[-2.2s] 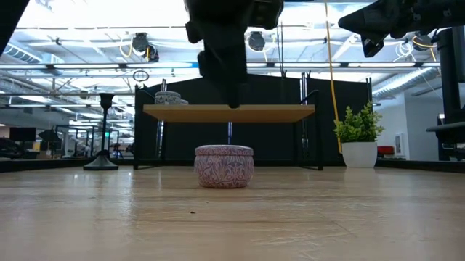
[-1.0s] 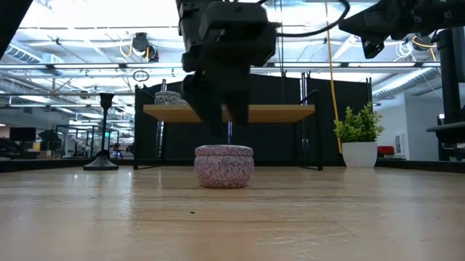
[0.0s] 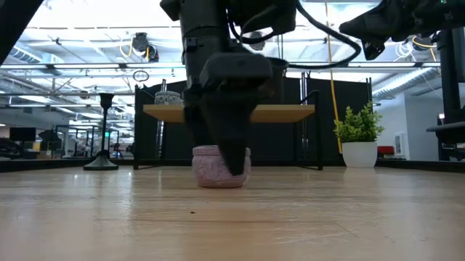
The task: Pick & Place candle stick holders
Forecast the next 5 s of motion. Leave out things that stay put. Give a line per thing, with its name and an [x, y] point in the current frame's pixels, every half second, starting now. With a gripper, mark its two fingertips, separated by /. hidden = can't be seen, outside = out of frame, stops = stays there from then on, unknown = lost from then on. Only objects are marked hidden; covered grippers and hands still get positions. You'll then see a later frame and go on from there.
pink patterned round tin: [222, 166] [221, 166] [220, 156] [213, 112] [207, 67] [197, 66] [196, 79] [196, 91] [195, 101] stops
robot's left gripper: [216, 171]/[233, 173] [213, 178]/[227, 180] [213, 169]/[226, 165] [216, 86]/[232, 68] [205, 63]/[222, 50] [194, 77]/[209, 71] [192, 98]/[205, 97] [194, 99]/[207, 96] [193, 98]/[206, 97] [195, 91]/[206, 90] [170, 53]/[182, 51]

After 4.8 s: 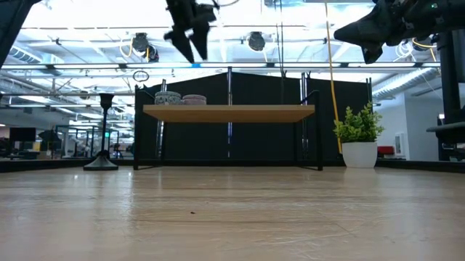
black candlestick holder: [103, 134] [103, 134] [103, 134] [103, 134] [103, 134] [103, 134] [99, 129] [118, 109] [180, 77] [224, 60] [243, 63]
robot's left gripper: [192, 61]/[204, 58] [152, 58]/[166, 57] [103, 76]/[122, 78] [80, 93]/[99, 98] [91, 99]/[107, 101] [101, 112]/[103, 112] [95, 103]/[96, 103] [91, 79]/[92, 78] [133, 54]/[133, 53] [195, 21]/[196, 20] [213, 32]/[213, 31]
robot's right gripper: [334, 37]/[334, 37] [334, 37]/[334, 37] [334, 38]/[334, 38] [334, 38]/[334, 38] [334, 38]/[334, 38] [334, 38]/[334, 38] [334, 37]/[334, 37] [329, 25]/[329, 25] [307, 36]/[307, 36] [272, 29]/[272, 29] [257, 15]/[257, 15]

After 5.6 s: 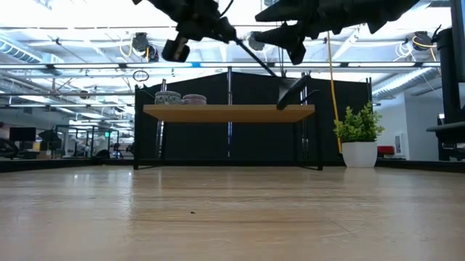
black candlestick holder: [267, 68] [268, 63] [267, 65] [266, 67] [268, 63] [268, 61] [268, 60] [266, 64] [264, 66] [262, 65] [256, 50]
robot's left gripper: [229, 39]/[229, 38] [233, 36]/[234, 35] [230, 39]/[231, 38] [228, 41]/[229, 40] [231, 37]/[231, 36] [229, 39]/[229, 38] [228, 43]/[232, 36] [226, 47]/[235, 27] [215, 45]/[226, 19] [170, 59]/[182, 40] [146, 75]/[159, 65]
robot's right gripper: [255, 24]/[254, 41] [242, 38]/[242, 54] [234, 40]/[235, 51] [234, 42]/[235, 48] [228, 44]/[228, 49] [229, 47]/[229, 49] [229, 47]/[229, 49] [229, 47]/[230, 49] [230, 49]/[230, 51] [230, 47]/[230, 48] [236, 32]/[236, 33]

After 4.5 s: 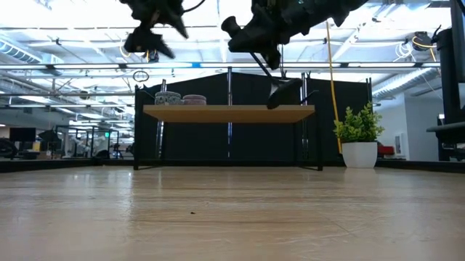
black candlestick holder: [262, 65] [256, 50] [270, 60] [280, 70] [281, 80] stops
robot's left gripper: [170, 59]/[182, 40] [146, 75]/[159, 65] [140, 82]/[154, 73] [141, 82]/[157, 72] [152, 78]/[167, 66] stops
robot's right gripper: [230, 47]/[230, 48] [236, 32]/[236, 33] [254, 41]/[255, 41] [271, 57]/[272, 58] [268, 70]/[269, 71] [271, 72]/[272, 73] [270, 73]/[272, 74] [268, 75]/[270, 77] [268, 72]/[270, 74] [268, 73]/[270, 74] [272, 69]/[274, 71]

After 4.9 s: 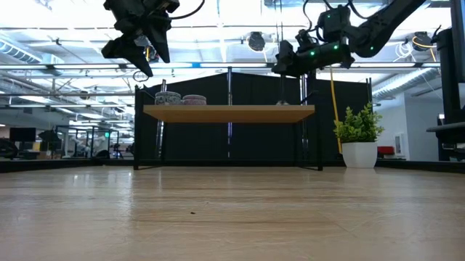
robot's left gripper: [153, 76]/[168, 63] [154, 76]/[169, 63] [154, 76]/[169, 63] [154, 76]/[169, 63] [155, 75]/[168, 62] [154, 48]/[160, 26] outside outside outside outside outside
robot's right gripper: [272, 69]/[274, 70] [272, 73]/[274, 74] [271, 73]/[275, 76] [273, 70]/[280, 75] [293, 64]/[298, 68] [309, 60]/[309, 60] [311, 57]/[311, 57] [318, 50]/[318, 50] stops

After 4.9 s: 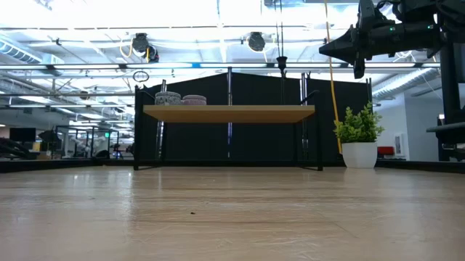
black candlestick holder: hidden hidden hidden [165, 34] [217, 22] [257, 23] [265, 27] [264, 28] [267, 35] stops
robot's left gripper: outside outside outside outside outside outside outside outside [240, 1]/outside stops
robot's right gripper: [319, 50]/[319, 50] [319, 50]/[319, 50] [319, 48]/[319, 48] [319, 41]/[319, 41] [318, 32]/[318, 33] outside/[298, 6] [265, 5]/[261, 17] [248, 11]/[244, 23] [245, 11]/[242, 20] [245, 14]/[244, 17] [244, 16]/[244, 17]

